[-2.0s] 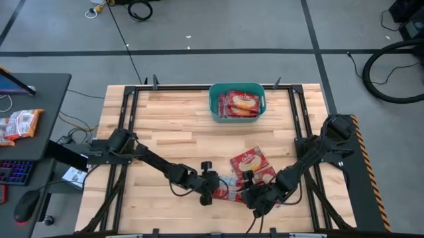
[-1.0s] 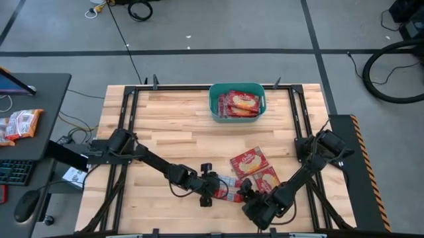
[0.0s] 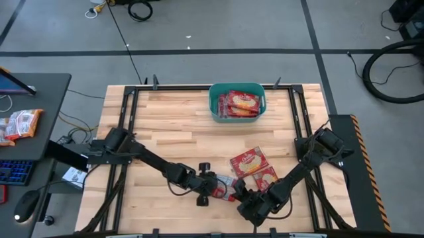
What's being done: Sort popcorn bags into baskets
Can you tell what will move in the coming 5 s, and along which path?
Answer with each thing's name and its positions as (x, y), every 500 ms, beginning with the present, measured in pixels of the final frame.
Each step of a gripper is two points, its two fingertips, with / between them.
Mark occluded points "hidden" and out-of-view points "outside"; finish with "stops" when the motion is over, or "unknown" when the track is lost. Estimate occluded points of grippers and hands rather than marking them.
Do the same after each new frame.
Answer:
red popcorn bag: (223, 186) (223, 184) (223, 184) (224, 184) (224, 184) (224, 183) (225, 181) (232, 172) (235, 146) (236, 116) (237, 99)
robot's left gripper: (215, 184)/(215, 191) (212, 185)/(211, 194) (211, 177)/(211, 188) (211, 180)/(211, 183) (211, 183)/(211, 185) (213, 182)/(213, 184) (215, 181)/(215, 184) (209, 164)/(211, 173) (212, 162)/(212, 171) (208, 165)/(208, 173) (208, 166)/(208, 174)
robot's right gripper: (233, 195)/(233, 195) (232, 192)/(231, 192) (229, 191)/(229, 191) (230, 194)/(229, 189) (233, 192)/(232, 181) (232, 192)/(230, 182) (233, 186)/(233, 184) (242, 176)/(242, 175) (243, 146)/(243, 144) (240, 115)/(241, 114) (241, 98)/(241, 98)

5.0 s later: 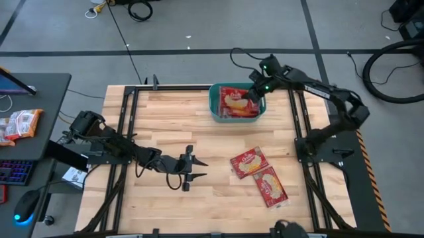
red popcorn bag: (237, 99) (242, 99) (229, 99) stops
robot's left gripper: (208, 166)/(208, 174) (208, 166)/(208, 174) (208, 164)/(208, 173) (208, 160)/(208, 169) (212, 158)/(213, 166) (232, 162)/(232, 170) (242, 160)/(243, 167) (238, 158)/(239, 165) (233, 161)/(234, 167) (232, 162)/(232, 169) (231, 164)/(231, 171)
robot's right gripper: (241, 98)/(241, 98) (244, 96)/(247, 94) (256, 91)/(259, 87) (249, 129)/(250, 123) (253, 160)/(254, 153) (261, 167)/(263, 161) (257, 161)/(259, 154) (251, 174)/(251, 167) (247, 176)/(245, 169) (247, 172)/(246, 166) (245, 169)/(245, 169)

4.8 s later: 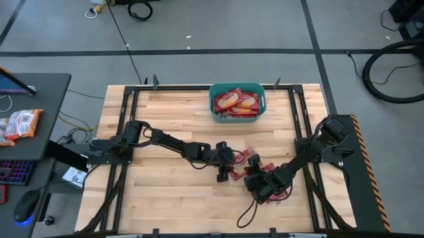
red popcorn bag: (242, 164) (243, 163) (247, 144) (249, 120) (243, 103) (239, 99) (233, 97) (231, 96) stops
red popcorn bag: (270, 184) (270, 184) (270, 184) (270, 184) (270, 184) (270, 184) (270, 184) (270, 184) (270, 184) (267, 183) (260, 181)
robot's left gripper: (232, 164)/(232, 171) (227, 158)/(227, 166) (223, 155)/(223, 163) (216, 153)/(216, 161) (214, 156)/(214, 164) (210, 161)/(210, 169) stops
robot's right gripper: (245, 170)/(245, 167) (247, 169)/(246, 168) (251, 155)/(251, 154) (249, 128)/(249, 127) (243, 108)/(243, 107) (239, 102)/(239, 100) (241, 103)/(241, 97) (252, 143)/(253, 136) (268, 180)/(269, 173) (261, 188)/(262, 181) (237, 175)/(236, 168)

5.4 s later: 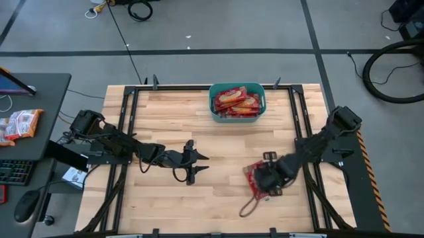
red popcorn bag: (259, 180) (259, 180) (254, 179) (254, 179) (254, 179) (253, 179) (252, 178) (246, 175) (240, 173) (236, 170) (228, 158)
robot's left gripper: (209, 159)/(210, 167) (209, 159)/(210, 167) (217, 158)/(217, 165) (219, 158)/(220, 166) (219, 157)/(220, 164) (219, 155)/(220, 163) (219, 156)/(220, 163) (226, 167)/(224, 178) (233, 164)/(232, 177) (232, 168)/(232, 172) (226, 159)/(226, 162)
robot's right gripper: (266, 179)/(265, 171) (277, 185)/(275, 179) (254, 188)/(252, 182) (253, 203)/(250, 196) (266, 203)/(264, 197) (269, 198)/(267, 193) (266, 193)/(266, 193) (258, 180)/(258, 180) (248, 177)/(248, 177) (247, 179)/(247, 178) (257, 166)/(258, 162)

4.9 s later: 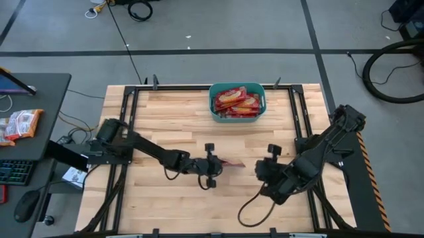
red popcorn bag: (229, 163) (228, 135) (229, 107) (228, 104) (231, 104) (231, 104) (231, 101) (231, 100) (231, 100) stops
robot's left gripper: (228, 163)/(228, 166) (228, 133)/(228, 135) (232, 103)/(233, 105) (229, 90)/(230, 92) (228, 92)/(230, 94) (229, 92)/(230, 94) (237, 103)/(241, 108) (239, 100)/(244, 108) (242, 101)/(246, 109) (243, 109)/(245, 116) (229, 115)/(231, 121)
robot's right gripper: (255, 170)/(256, 167) (260, 161)/(261, 158) (256, 152)/(256, 148) (258, 150)/(258, 147) (259, 143)/(259, 140) (260, 142)/(260, 139) (260, 142)/(259, 139) (260, 142)/(259, 139) (260, 138)/(260, 135) (265, 139)/(264, 136) (267, 140)/(267, 137)

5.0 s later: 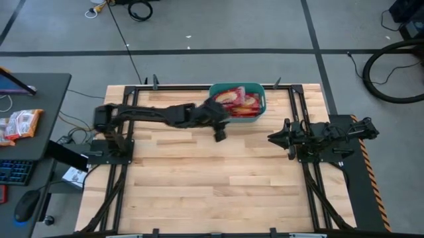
robot's left gripper: (229, 115)/(231, 121) (208, 120)/(210, 126) (192, 127)/(193, 132) (179, 128)/(180, 133) (173, 127)/(174, 133) (168, 129)/(169, 134) stops

